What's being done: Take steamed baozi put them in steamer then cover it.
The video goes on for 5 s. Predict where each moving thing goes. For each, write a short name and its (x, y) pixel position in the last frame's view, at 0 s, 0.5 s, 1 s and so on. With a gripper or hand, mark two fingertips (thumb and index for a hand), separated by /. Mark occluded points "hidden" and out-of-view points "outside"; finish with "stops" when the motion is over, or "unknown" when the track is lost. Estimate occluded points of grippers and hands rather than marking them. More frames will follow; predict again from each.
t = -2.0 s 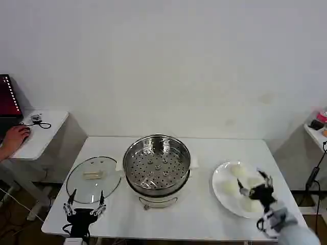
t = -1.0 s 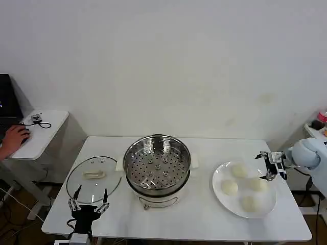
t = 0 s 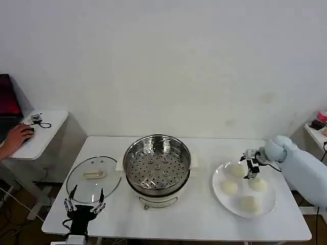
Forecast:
white baozi: (239, 170) (238, 162) (236, 153) (219, 126) (171, 132) (155, 147) stops
robot's left gripper: (81, 184)/(103, 187) (80, 183)/(103, 186) (78, 182)/(100, 185) (74, 181)/(96, 183) (66, 179)/(89, 181) (63, 180)/(87, 182) (62, 180)/(86, 182) (67, 177)/(90, 179) (73, 174)/(97, 177) stops
robot's right gripper: (241, 179)/(238, 164) (239, 178)/(237, 167) (240, 169)/(237, 158) (215, 133)/(210, 121) (172, 142)/(162, 132) (160, 152)/(148, 147) (161, 152)/(146, 147) (167, 138)/(151, 131) (212, 144)/(200, 132) (235, 183)/(227, 167) (236, 195)/(231, 178)

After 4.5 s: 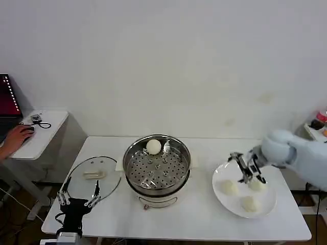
white baozi: (229, 187) (229, 187) (229, 187) (212, 174) (190, 158) (168, 142) (148, 159) (142, 164) (139, 163) stops
robot's left gripper: (74, 176)/(98, 179) (74, 176)/(97, 179) (72, 176)/(96, 179) (72, 176)/(96, 179) (72, 174)/(95, 177) (65, 171)/(90, 173) (61, 170)/(86, 172) (61, 172)/(86, 174) (61, 172)/(86, 174) (68, 172)/(91, 175) (74, 175)/(97, 179)
robot's right gripper: (235, 183)/(227, 167) (236, 195)/(231, 178) (230, 194)/(225, 180) (227, 190)/(224, 179) (222, 161)/(219, 149) (172, 146)/(168, 132) (146, 168)/(144, 155) (137, 169)/(136, 157) (137, 172)/(136, 156) (162, 157)/(160, 140) (227, 169)/(223, 151)

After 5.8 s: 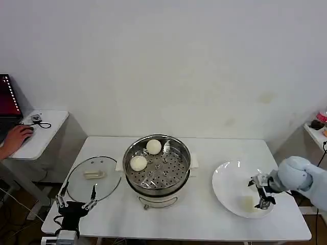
white baozi: (250, 204) (250, 204) (250, 202) (243, 179) (207, 164) (171, 150) (158, 167) (156, 175) stops
robot's left gripper: (72, 180)/(95, 184) (72, 180)/(95, 183) (72, 179)/(95, 182) (70, 178)/(93, 181) (67, 176)/(91, 179) (63, 177)/(87, 179) (61, 177)/(85, 179) (61, 178)/(85, 180) (62, 176)/(86, 179) (67, 173)/(90, 177) (71, 170)/(93, 174)
robot's right gripper: (252, 207)/(247, 189) (250, 212)/(245, 196) (249, 211)/(246, 198) (242, 189)/(238, 176) (217, 147)/(213, 135) (174, 147)/(167, 136) (161, 175)/(152, 166) (161, 184)/(150, 176) (161, 183)/(146, 171) (181, 160)/(170, 145) (240, 166)/(235, 149)

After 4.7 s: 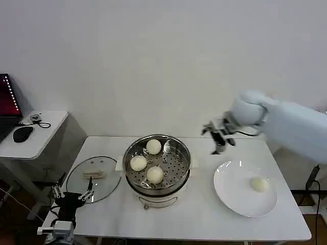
white baozi: (259, 184) (259, 184) (259, 184) (259, 184) (259, 184) (255, 177) (233, 151) (187, 143) (167, 155) (169, 158) (170, 159)
human hand: outside (15, 133)/(29, 127) (15, 135)/(20, 128) stops
robot's right gripper: (205, 155)/(198, 139) (252, 177)/(247, 161) (263, 191)/(259, 174) (262, 195)/(258, 179) (259, 193)/(256, 179) (258, 190)/(256, 178) (236, 158)/(234, 145) (185, 151)/(184, 137) (165, 164)/(164, 150) (168, 167)/(167, 154) (171, 168)/(169, 152)

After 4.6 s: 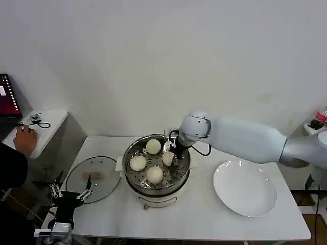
glass lid with cream handle: (94, 180) (94, 180) (94, 180) (94, 180) (94, 180) (94, 180) (94, 180) (94, 180) (94, 180) (91, 177) (83, 171)
robot's left gripper: (67, 170)/(90, 173) (67, 169)/(91, 173) (70, 170)/(93, 174) (70, 175)/(92, 179) (75, 180)/(95, 186) (83, 176)/(95, 186) (87, 172)/(94, 183) (90, 165)/(96, 176) (91, 163)/(96, 174) (94, 163)/(94, 163) (92, 162)/(92, 162)
robot's right gripper: (169, 167)/(168, 154) (171, 168)/(169, 152) (172, 163)/(171, 146) (173, 141)/(179, 123) (202, 113)/(220, 100) (261, 138)/(285, 135) (277, 158)/(302, 157) (283, 164)/(309, 164) (285, 167)/(311, 167) stops

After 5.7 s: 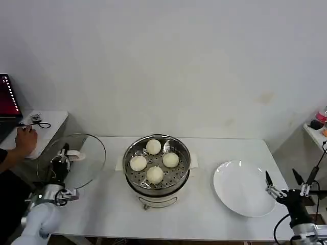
glass lid with cream handle: (72, 162) (93, 155) (117, 150) (146, 154) (153, 159) (156, 161) stops
robot's left gripper: (73, 148)/(73, 148) (78, 132)/(78, 132) (113, 131)/(113, 131) (143, 135)/(143, 135) (156, 140)/(156, 140) (158, 142)/(158, 142) (159, 143)/(159, 143) (159, 136)/(161, 149) (156, 136)/(158, 149) (151, 140)/(155, 153) (114, 160)/(133, 169)
robot's right gripper: (271, 168)/(295, 167) (259, 171)/(281, 170) (251, 176)/(272, 174) (246, 178)/(267, 176) (244, 179)/(265, 177) (243, 180)/(264, 177) (243, 180)/(263, 178) (242, 180)/(263, 178) (241, 181)/(261, 178) (240, 183)/(260, 180) (233, 186)/(253, 182)

